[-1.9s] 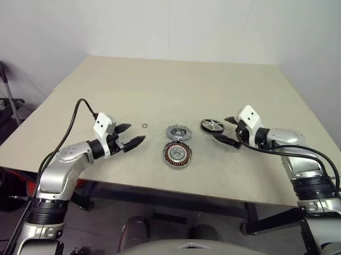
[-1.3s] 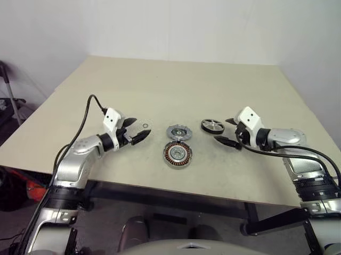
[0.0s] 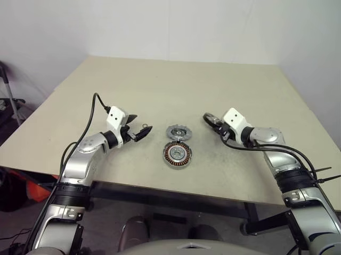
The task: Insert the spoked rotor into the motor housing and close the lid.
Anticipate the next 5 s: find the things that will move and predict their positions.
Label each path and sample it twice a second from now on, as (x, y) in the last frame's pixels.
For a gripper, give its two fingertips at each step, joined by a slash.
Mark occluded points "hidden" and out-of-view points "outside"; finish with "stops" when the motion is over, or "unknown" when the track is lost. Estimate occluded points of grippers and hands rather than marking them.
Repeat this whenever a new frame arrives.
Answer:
spoked rotor: (213, 121) (213, 110) (173, 110) stops
left gripper: (137, 115)/(152, 126) (136, 115)/(151, 125) (129, 116)/(145, 126) (126, 115)/(143, 124) (128, 116)/(144, 125) (132, 117)/(148, 127) (133, 119)/(149, 129) (131, 120)/(147, 129) (130, 120)/(146, 129) stops
right gripper: (214, 122)/(213, 126) (213, 114)/(211, 118) (174, 115)/(172, 119) (174, 115)/(171, 121) (188, 130)/(184, 142) (192, 137)/(190, 151) (194, 139)/(198, 154) (185, 147)/(193, 162) (180, 146)/(190, 163) (177, 149)/(189, 164) (178, 152)/(189, 165)

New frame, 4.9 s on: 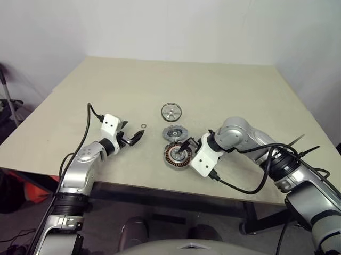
spoked rotor: (172, 112) (170, 112) (170, 113) (171, 112) (169, 112) (164, 112) (166, 112) (166, 112) (169, 112) (172, 112) (173, 112)
motor housing with copper coils: (178, 156) (177, 156) (178, 156) (188, 150) (198, 140) (193, 138) (194, 139) (194, 139) (196, 139) (200, 139) (201, 140)
gray housing lid: (175, 133) (174, 134) (174, 133) (186, 129) (201, 122) (199, 121) (202, 121) (202, 121) hidden hidden hidden
small ring washer: (144, 125) (143, 126) (143, 126) (144, 126) (141, 126) (137, 127) (138, 126) (139, 126) (141, 126) (144, 125) (145, 125)
left gripper: (128, 121)/(144, 130) (128, 123)/(144, 131) (126, 127)/(143, 133) (127, 128)/(144, 134) (131, 126)/(148, 133) (130, 126)/(147, 134) (128, 122)/(144, 131) (131, 126)/(147, 134) (133, 124)/(149, 131) (136, 122)/(152, 128) (141, 123)/(157, 129)
right gripper: (178, 152)/(190, 166) (178, 153)/(188, 164) (179, 154)/(187, 163) (190, 148)/(197, 157) (200, 138)/(207, 148) (191, 134)/(202, 148) (188, 124)/(199, 143) (189, 120)/(196, 141) stops

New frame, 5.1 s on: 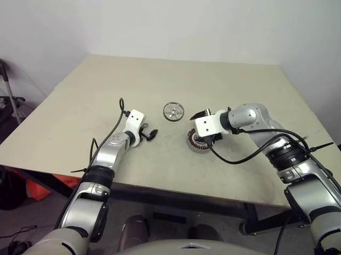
small ring washer: (145, 125) (146, 126) (148, 127) (155, 128) (184, 129) (205, 132) (202, 139) stops
left gripper: (142, 123)/(158, 130) (145, 124)/(155, 128) (148, 125)/(152, 128) (155, 127)/(157, 128) (183, 127)/(185, 130) (205, 130)/(206, 133) (202, 137)/(204, 140) (202, 137)/(204, 141) (194, 116)/(199, 124) (167, 122)/(174, 129) (159, 124)/(167, 131)
right gripper: (189, 120)/(195, 140) (189, 119)/(195, 140) (188, 118)/(194, 138) (193, 116)/(197, 136) (218, 112)/(216, 132) (233, 123)/(227, 142) (236, 122)/(229, 140) (235, 120)/(228, 138) (226, 116)/(217, 135) (208, 120)/(202, 139) (204, 121)/(198, 140)

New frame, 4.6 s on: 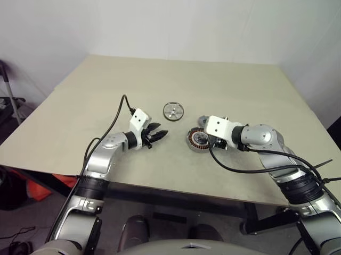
spoked rotor: (173, 112) (173, 112) (172, 112) (172, 112) (171, 112) (170, 112) (168, 112) (166, 112) (163, 112) stops
motor housing with copper coils: (200, 140) (200, 140) (199, 140) (199, 140) (198, 140) (197, 139) (195, 139) (193, 139) (190, 139) stops
gray housing lid: (210, 123) (209, 123) (209, 123) (208, 123) (208, 123) (207, 123) (205, 123) (202, 123) (199, 122) hidden hidden
small ring washer: (201, 139) (200, 138) (200, 138) (199, 138) (199, 138) (197, 138) (196, 138) (193, 137) (190, 137) stops
left gripper: (161, 124)/(168, 131) (159, 124)/(167, 131) (156, 124)/(165, 131) (155, 126)/(163, 131) (154, 127)/(162, 132) (153, 127)/(161, 133) (152, 127)/(160, 134) (151, 128)/(159, 134) (150, 128)/(158, 134) (149, 129)/(157, 135) (149, 131)/(157, 137)
right gripper: (205, 121)/(198, 140) (204, 121)/(198, 140) (204, 122)/(198, 141) (204, 123)/(199, 142) (206, 123)/(200, 143) (204, 122)/(198, 141) (202, 120)/(197, 139) (199, 120)/(194, 138) (195, 120)/(190, 138) (190, 118)/(188, 137) (185, 117)/(186, 137)

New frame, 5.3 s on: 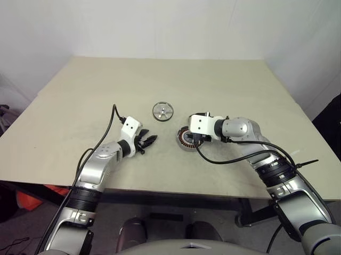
spoked rotor: (163, 112) (163, 112) (165, 112) (166, 112) (166, 112) (167, 112) (169, 111) (171, 111) stops
motor housing with copper coils: (190, 138) (190, 138) (192, 138) (193, 139) (193, 139) (194, 139) (196, 140) stops
gray housing lid: (200, 122) (200, 122) (202, 122) (203, 122) (203, 122) (204, 123) (206, 123) (207, 123) stops
small ring washer: (190, 137) (191, 137) (192, 137) (193, 137) (193, 137) (194, 137) (196, 137) stops
left gripper: (149, 130)/(158, 136) (149, 131)/(157, 137) (149, 131)/(157, 136) (148, 131)/(156, 136) (147, 131)/(156, 137) (148, 128)/(156, 133) (154, 117)/(159, 121) (162, 111)/(165, 113) (166, 111)/(168, 113) stops
right gripper: (189, 117)/(188, 136) (194, 127)/(191, 137) (194, 131)/(192, 138) (194, 134)/(192, 138) (195, 130)/(194, 134) (199, 121)/(198, 125) (201, 121)/(199, 125) (202, 122)/(201, 126) (204, 122)/(203, 126) (205, 121)/(204, 124) (220, 120)/(219, 123)

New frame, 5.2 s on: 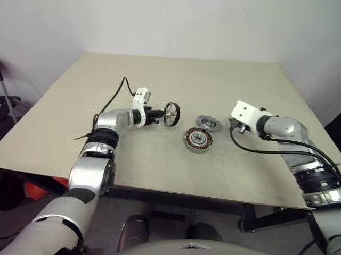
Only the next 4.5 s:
spoked rotor: (172, 114) (179, 132) (189, 134) (199, 133) (200, 133) (198, 133) (197, 133) stops
left gripper: (166, 112)/(167, 114) (177, 123)/(176, 125) (192, 123)/(190, 125) (202, 123)/(199, 125) (203, 123)/(200, 125) (200, 117)/(199, 121) (195, 110)/(198, 116) (174, 103)/(180, 110) (159, 118)/(166, 123) (158, 118)/(165, 123)
right gripper: (230, 120)/(229, 123) (235, 125)/(234, 128) (236, 134)/(235, 138) (241, 141)/(240, 145) (240, 143)/(239, 147) (237, 136)/(236, 140) (234, 127)/(233, 131) (213, 123)/(213, 127) (207, 119)/(209, 123) (202, 133)/(204, 137)

